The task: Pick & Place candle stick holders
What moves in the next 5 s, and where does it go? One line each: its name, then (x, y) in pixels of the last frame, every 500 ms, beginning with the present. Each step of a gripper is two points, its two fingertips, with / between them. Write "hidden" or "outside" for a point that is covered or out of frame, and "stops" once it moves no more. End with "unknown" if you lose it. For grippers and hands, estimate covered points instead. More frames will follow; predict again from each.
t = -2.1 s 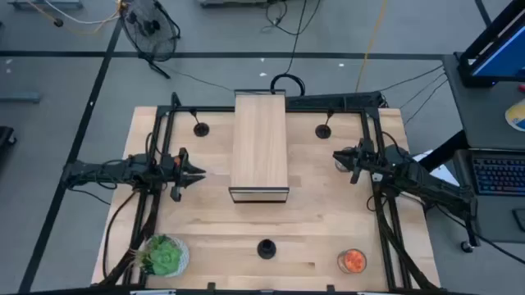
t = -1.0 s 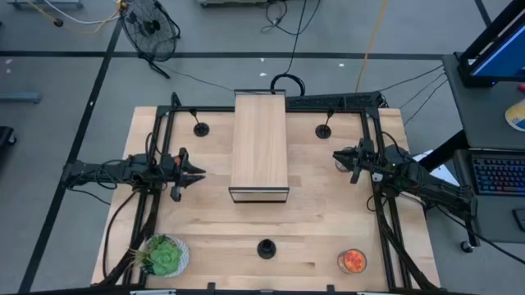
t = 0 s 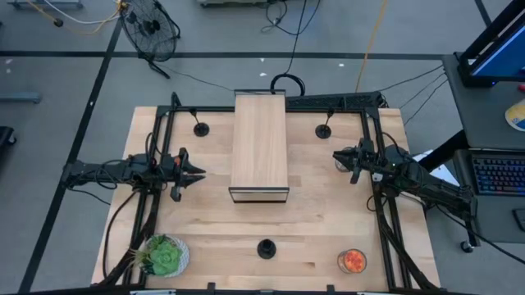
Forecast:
robot's left gripper: (206, 173)/(206, 177) (206, 173)/(206, 177) (204, 163)/(204, 168) (190, 137)/(192, 141) (192, 122)/(195, 126) (202, 115)/(206, 118) (196, 106)/(200, 108) (199, 107)/(203, 110) (205, 109)/(208, 111) (207, 108)/(209, 110) (197, 101)/(201, 103)

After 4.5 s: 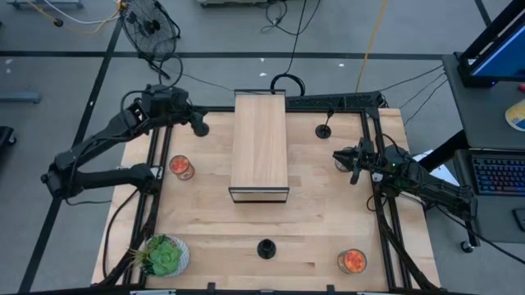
robot's left gripper: (207, 108)/(209, 110) (197, 101)/(201, 103) (184, 95)/(189, 97) (185, 94)/(190, 96) (183, 104)/(187, 105) (183, 103)/(189, 105) (180, 104)/(191, 108) (180, 111)/(190, 114) (187, 109)/(193, 111) (192, 114)/(193, 115) (191, 112)/(192, 112)

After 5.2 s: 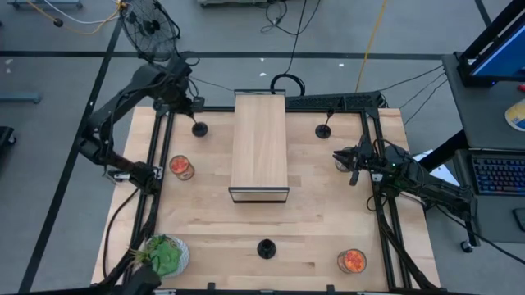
black candlestick holder: (197, 124) (201, 125) (225, 111) (243, 99) (248, 94) (245, 96) (243, 97) (251, 99) (274, 114) (279, 120) (279, 121)
robot's left gripper: (188, 115)/(188, 115) (187, 116)/(188, 116) (204, 107)/(204, 107) (226, 94)/(226, 94) (229, 84)/(230, 84) (230, 87)/(231, 87) (229, 87)/(229, 87) (236, 88)/(236, 88) (259, 104)/(260, 104) (262, 109)/(262, 109) (263, 112)/(264, 112)
robot's right gripper: (333, 155)/(333, 153) (333, 155)/(333, 153) (333, 156)/(333, 153) (333, 155)/(333, 152) (334, 152)/(334, 150) (334, 152)/(335, 149) (334, 152)/(335, 149) (340, 140)/(341, 137) (313, 123)/(315, 117) (283, 117)/(287, 105) (267, 119)/(271, 106)

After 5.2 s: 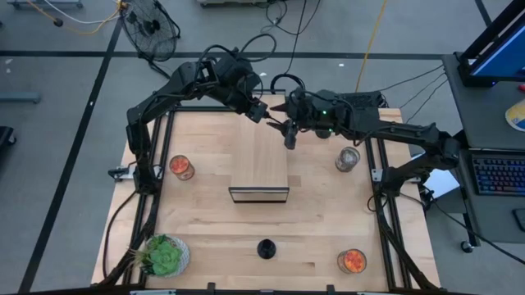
black candlestick holder: (280, 122) (284, 125) (284, 125) (284, 125) (283, 123) (282, 118) (276, 100) (270, 96) stops
robot's left gripper: (264, 112)/(264, 113) (267, 116)/(268, 116) (269, 117)/(269, 117) (269, 116)/(269, 117) (267, 109)/(270, 113) (251, 97)/(258, 102) (228, 90)/(236, 99) (229, 100)/(237, 107) (219, 106)/(227, 112) stops
robot's right gripper: (266, 122)/(270, 109) (266, 122)/(268, 114) (267, 120)/(267, 116) (267, 119)/(267, 118) (267, 119)/(267, 118) (269, 116)/(270, 115) (262, 92)/(262, 91) (259, 83)/(259, 82) (262, 78)/(262, 77) stops

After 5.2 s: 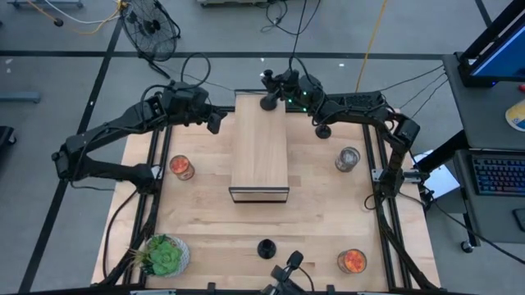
robot's left gripper: (219, 107)/(227, 113) (219, 107)/(226, 113) (219, 107)/(226, 113) (219, 107)/(226, 113) (219, 107)/(226, 113) (219, 107)/(226, 113) (219, 106)/(226, 113) (227, 107)/(233, 114) (227, 114)/(232, 122) (223, 127)/(227, 136) (219, 135)/(222, 144)
robot's right gripper: (261, 79)/(263, 77) (262, 82)/(263, 81) (264, 84)/(265, 83) (264, 86)/(267, 83) (265, 85)/(272, 77) (273, 78)/(281, 69) (290, 77)/(299, 67) (314, 90)/(323, 83) (325, 94)/(335, 91) (323, 102)/(332, 101) (328, 108)/(338, 107)

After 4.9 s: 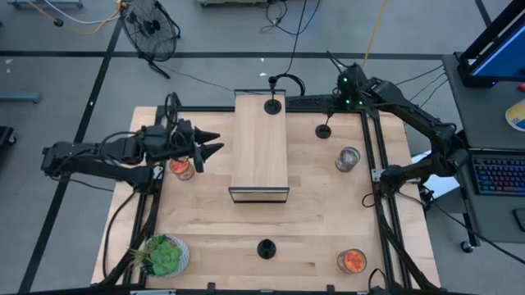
black candlestick holder: (325, 125) (325, 125) (325, 125) (324, 124) (326, 121) (332, 110) (326, 117) (309, 122) (289, 126) (274, 135) (269, 137)
robot's left gripper: (221, 134)/(224, 143) (217, 136)/(221, 144) (217, 136)/(221, 144) (217, 138)/(221, 146) (217, 138)/(221, 146) (217, 133)/(221, 141) (211, 123)/(217, 130) (215, 123)/(220, 131) (233, 121)/(238, 132) (254, 122)/(258, 135) (273, 125)/(277, 139)
robot's right gripper: (327, 107)/(336, 106) (331, 108)/(341, 107) (327, 112)/(337, 111) (328, 111)/(332, 111) (332, 111)/(333, 111) (334, 109)/(334, 109) (331, 117)/(331, 117) (325, 124)/(325, 124) (311, 125)/(311, 125) (296, 130)/(296, 130) (290, 132)/(290, 132)

